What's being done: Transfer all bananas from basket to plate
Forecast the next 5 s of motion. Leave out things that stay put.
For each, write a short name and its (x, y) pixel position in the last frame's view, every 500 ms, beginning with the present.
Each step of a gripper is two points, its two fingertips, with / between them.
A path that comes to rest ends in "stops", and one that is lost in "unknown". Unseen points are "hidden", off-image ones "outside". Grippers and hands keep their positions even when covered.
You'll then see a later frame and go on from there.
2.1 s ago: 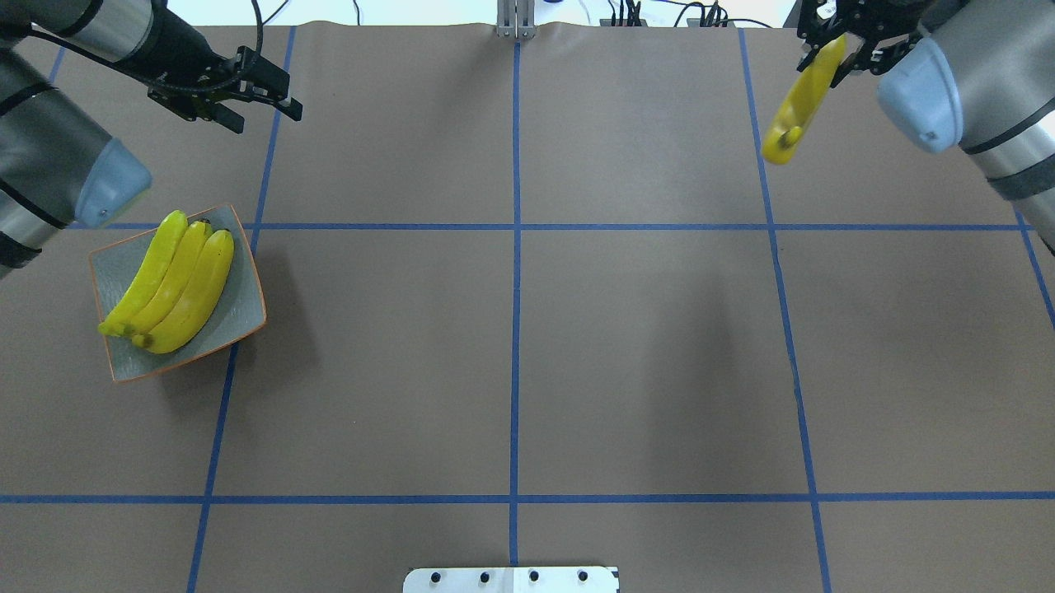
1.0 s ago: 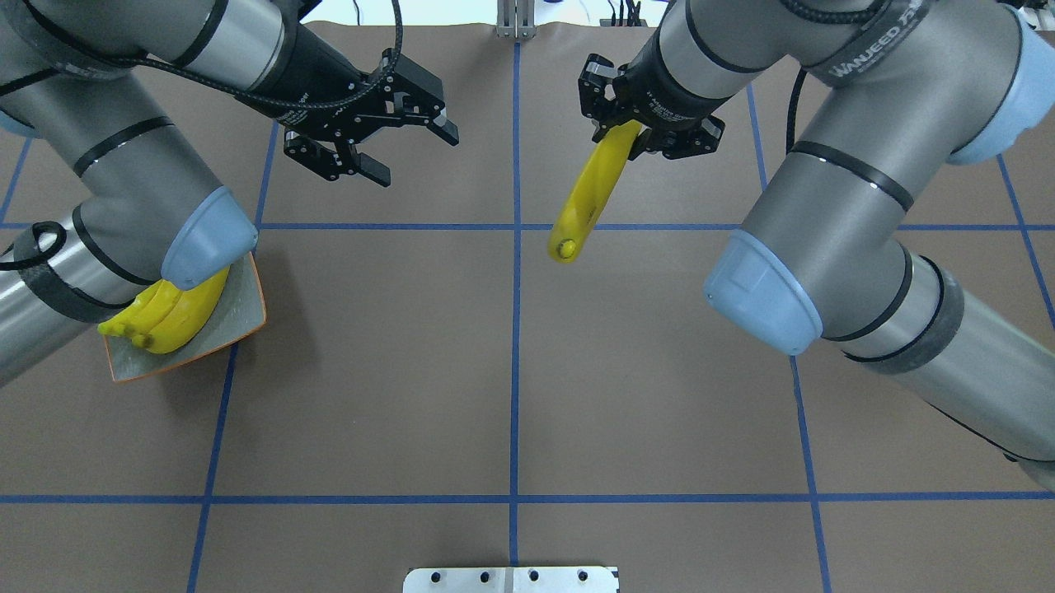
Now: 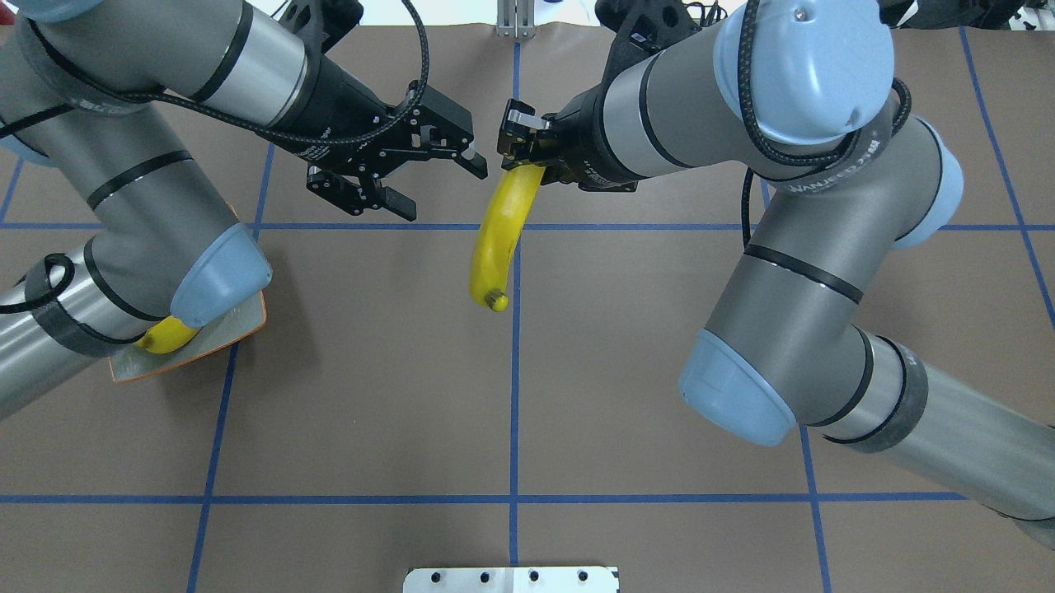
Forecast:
yellow banana: (503, 232) (501, 232) (501, 227) (502, 227) (503, 226) (503, 227) (503, 227) (503, 222) (456, 225) (376, 234) (308, 248)
robot's left gripper: (418, 211)/(483, 174) (434, 238)/(500, 204) (445, 257)/(510, 225) (451, 270)/(517, 239) (465, 280)/(521, 256) (479, 283)/(520, 265) (486, 284)/(517, 270) (484, 285)/(514, 271) (449, 289)/(478, 274) (349, 309)/(376, 292) (281, 314)/(308, 302)
robot's right gripper: (508, 161)/(539, 174) (506, 159)/(536, 172) (508, 156)/(538, 169) (509, 153)/(539, 166) (509, 152)/(539, 166) (510, 153)/(540, 166) (509, 153)/(541, 166) (493, 137)/(561, 173) (531, 110)/(600, 154) (599, 92)/(664, 139) (666, 96)/(731, 133)

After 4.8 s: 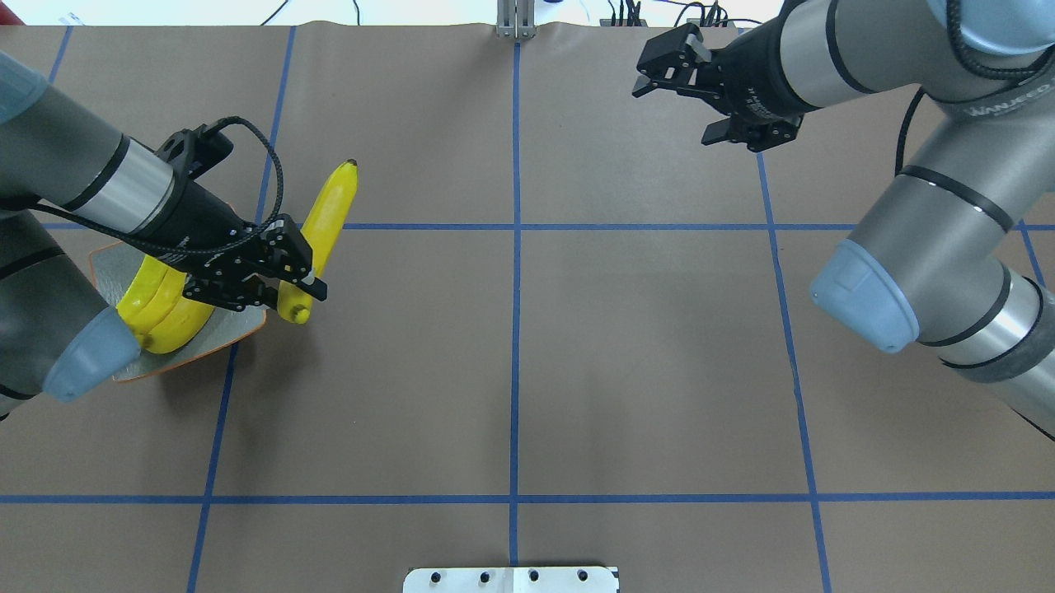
yellow banana: (320, 241) (281, 265) (242, 290) (210, 311) (218, 308) (218, 309) (219, 318) (213, 308) (206, 298) stops
robot's left gripper: (298, 310)/(324, 296) (250, 317)/(278, 310) (187, 337)/(220, 336) (158, 365)/(194, 362) (172, 359)/(209, 355) (177, 359)/(213, 355) (177, 366)/(213, 362) (175, 367)/(210, 363) (161, 343)/(197, 337) stops
robot's right gripper: (642, 92)/(705, 135) (700, 111)/(768, 138) (730, 134)/(800, 150) (734, 139)/(804, 154) (738, 139)/(808, 154) (739, 140)/(809, 154) (739, 140)/(809, 155) (738, 141)/(809, 156) (737, 142)/(807, 157) stops

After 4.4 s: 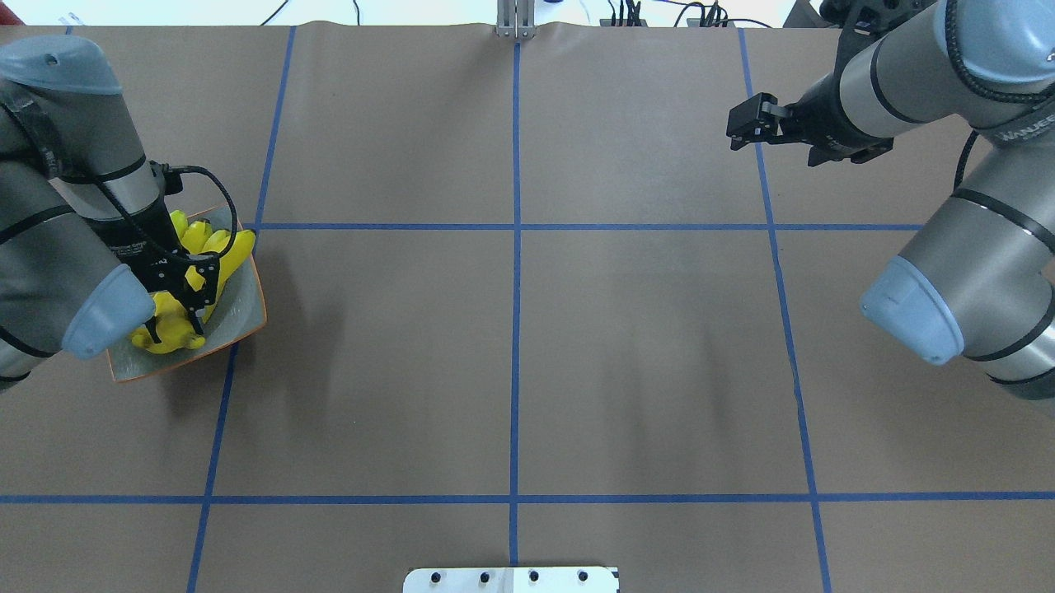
robot's left gripper: (163, 340)/(199, 333) (165, 341)/(200, 334) (167, 339)/(207, 331) (151, 333)/(226, 318) (128, 260)/(208, 252) (20, 135)/(103, 155) outside/(9, 123) outside outside outside outside
robot's right gripper: (736, 144)/(806, 158) (732, 148)/(802, 162) (731, 149)/(802, 162) (731, 149)/(802, 162) (758, 156)/(832, 160) (876, 159)/(952, 147) outside outside outside outside outside

